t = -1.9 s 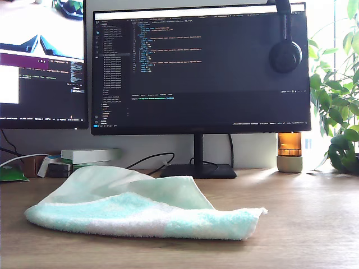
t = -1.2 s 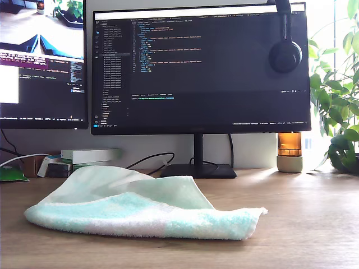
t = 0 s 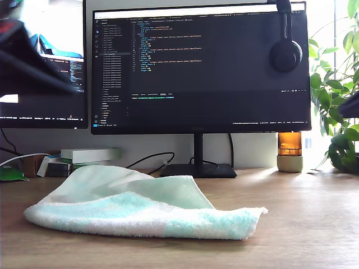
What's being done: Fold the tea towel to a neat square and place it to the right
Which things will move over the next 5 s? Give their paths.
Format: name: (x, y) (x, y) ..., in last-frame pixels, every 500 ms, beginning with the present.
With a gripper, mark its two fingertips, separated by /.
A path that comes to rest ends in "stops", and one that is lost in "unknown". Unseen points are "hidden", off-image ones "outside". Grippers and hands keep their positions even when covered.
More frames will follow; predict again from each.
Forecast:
mint and pink striped towel: (135, 206) (135, 206) (135, 206) (135, 206) (135, 206) (136, 207) (137, 207) (137, 207) (138, 207) (140, 206) (138, 200)
left gripper: (76, 91)/(71, 92) (104, 106)/(100, 109) (115, 136)/(107, 141) (125, 165)/(113, 173) (134, 189)/(120, 199) (136, 192)/(125, 197) (138, 192)/(130, 193) (140, 191)/(135, 191) (142, 189)/(137, 189) (146, 187)/(140, 186) (141, 173)/(136, 173)
right gripper: (338, 109)/(340, 115) (314, 140)/(317, 146) (304, 149)/(311, 158) (294, 158)/(305, 171) (287, 166)/(301, 181) (289, 168)/(303, 184) (284, 186)/(300, 203) (268, 206)/(287, 225) (251, 206)/(269, 223) (247, 201)/(261, 214) (242, 194)/(252, 204)

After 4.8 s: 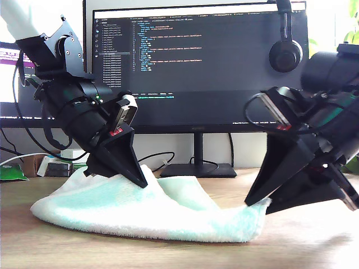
mint and pink striped towel: (140, 206) (137, 191) (134, 175) (136, 152) (139, 130) (145, 102) (151, 73) (130, 64) (157, 74) (147, 68) (140, 83)
left gripper: (146, 187)/(141, 186) (134, 153)/(129, 152) (122, 119)/(117, 118) (119, 94)/(114, 93) (116, 68)/(112, 67) outside outside outside outside outside outside
right gripper: (246, 203)/(257, 215) (236, 179)/(245, 187) (225, 155)/(232, 159) (216, 107)/(222, 109) (207, 59)/(212, 60) outside outside outside outside outside outside

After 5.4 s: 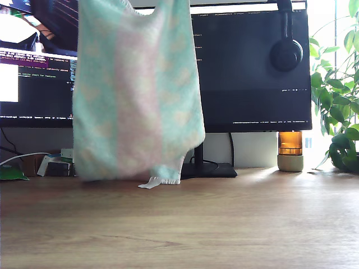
mint and pink striped towel: (138, 98) (126, 106) (120, 114) (117, 117) (113, 119) (107, 120) (109, 122) (116, 129) (118, 122) (120, 133) (111, 191)
left gripper: outside outside outside outside outside outside (27, 11)/(23, 11) (4, 17)/(1, 16) outside outside outside
right gripper: outside outside outside outside (176, 16)/(182, 16) (183, 15)/(189, 15) (204, 23)/(210, 22) (233, 38)/(240, 37) (266, 6)/(274, 4) outside (211, 101)/(218, 100)

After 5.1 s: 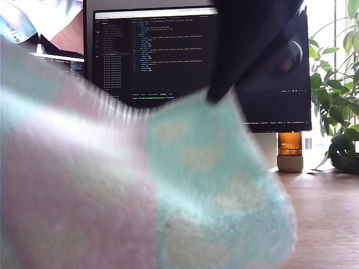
mint and pink striped towel: (109, 197) (105, 201) (101, 202) (104, 210) (102, 213) (101, 217) (101, 219) (101, 223) (101, 224) (101, 226) (101, 228)
left gripper: outside (11, 124)/(7, 121) (26, 138)/(22, 136) (40, 168)/(36, 165) (41, 173)/(38, 170) (42, 178)/(39, 175) (41, 178)/(27, 172) (19, 177)/(7, 171) (49, 164)/(43, 162) (65, 178)/(61, 176) (75, 198)/(71, 196)
right gripper: (211, 101)/(218, 100) (200, 123)/(205, 120) (185, 132)/(189, 130) (179, 154)/(184, 151) (177, 165)/(181, 162) (174, 175)/(178, 173) (172, 175)/(177, 173) (165, 159)/(175, 160) (163, 159)/(169, 160) (165, 159)/(168, 160) (167, 158)/(170, 159)

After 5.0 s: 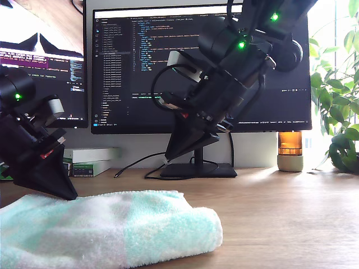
mint and pink striped towel: (101, 228) (101, 228) (101, 228) (101, 228) (101, 228) (101, 228) (101, 228) (100, 227) (96, 219) (94, 214) (94, 215)
left gripper: (75, 198)/(71, 196) (79, 150)/(75, 149) (63, 134)/(59, 132) (60, 155)/(57, 153) (60, 172)/(57, 168) (38, 211)/(35, 207) (2, 256)/(0, 251) (4, 266)/(2, 261) (12, 252)/(13, 246) (12, 231)/(13, 226) (3, 213)/(0, 210)
right gripper: (167, 158)/(170, 159) (167, 158)/(170, 159) (174, 159)/(178, 159) (180, 148)/(184, 148) (184, 152)/(188, 153) (178, 186)/(182, 187) (171, 226)/(175, 225) (182, 231)/(186, 229) (171, 224)/(176, 223) (166, 219)/(171, 218) (170, 217)/(174, 216)

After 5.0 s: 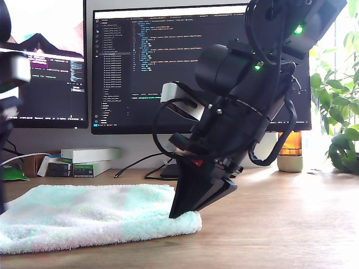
left gripper: (3, 213)/(0, 210) outside outside outside (29, 150)/(26, 148) (85, 152)/(83, 148) (112, 184)/(112, 180) (115, 213)/(118, 208) (114, 219)/(118, 215) stops
right gripper: (170, 217)/(174, 216) (170, 217)/(174, 216) (170, 217)/(174, 216) (170, 200)/(171, 197) (169, 183)/(168, 179) (186, 182)/(183, 178) (178, 182)/(172, 176) (170, 198)/(162, 184) (171, 221)/(164, 201) (171, 227)/(166, 205) (171, 233)/(168, 210)

